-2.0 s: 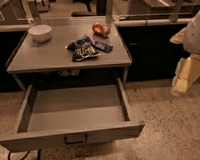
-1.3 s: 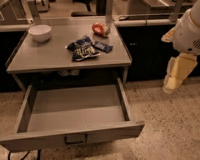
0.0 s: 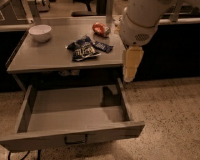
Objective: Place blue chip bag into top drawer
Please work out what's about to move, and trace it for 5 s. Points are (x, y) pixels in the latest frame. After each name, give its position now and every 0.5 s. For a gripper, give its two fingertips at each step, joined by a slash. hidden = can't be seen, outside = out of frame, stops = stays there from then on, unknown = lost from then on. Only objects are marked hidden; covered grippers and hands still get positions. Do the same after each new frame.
robot gripper with yellow fingers: (115, 32)/(128, 80) (109, 28)/(124, 71) (92, 35)/(110, 68) (83, 36)/(102, 67) (87, 32)/(103, 63) (90, 25)/(103, 59) (92, 18)/(103, 54) (88, 23)/(99, 56) (79, 27)/(89, 58) (80, 31)/(89, 60) (79, 33)/(88, 60)

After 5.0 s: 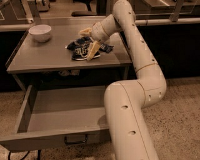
blue chip bag: (82, 48) (81, 48) (80, 47) (81, 46) (88, 42) (95, 31) (101, 21) (103, 22) (105, 24) (103, 29) (101, 46)
robot gripper with yellow fingers: (79, 33)/(88, 60) (79, 38)/(84, 55) (78, 39)/(81, 51) (80, 38)/(83, 49) (88, 34)/(91, 46) (96, 22)/(98, 36) (105, 11)/(105, 26) (106, 13)/(105, 29) (109, 16)/(108, 33) (106, 22)/(106, 38) (103, 39)/(105, 53)

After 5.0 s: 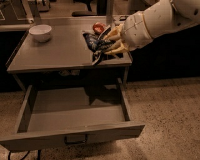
blue chip bag: (101, 46) (101, 70) (100, 75) (95, 91) (90, 105) (89, 106) (92, 95) (93, 92) (92, 94) (90, 95) (90, 95)
robot gripper with yellow fingers: (103, 39)/(105, 53) (104, 64)/(105, 77) (103, 69)/(105, 81) (97, 85)/(99, 97) (91, 100)/(94, 110) (90, 102)/(92, 111) (93, 92)/(95, 101) (94, 90)/(95, 98) (93, 90)/(94, 98) (91, 91)/(93, 99) (91, 91)/(93, 99)

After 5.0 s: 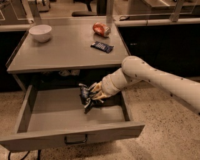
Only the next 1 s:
blue chip bag: (90, 95) (91, 97) (90, 101)
robot gripper with yellow fingers: (91, 91)/(93, 99) (91, 89)/(95, 102) (89, 82)/(99, 111)

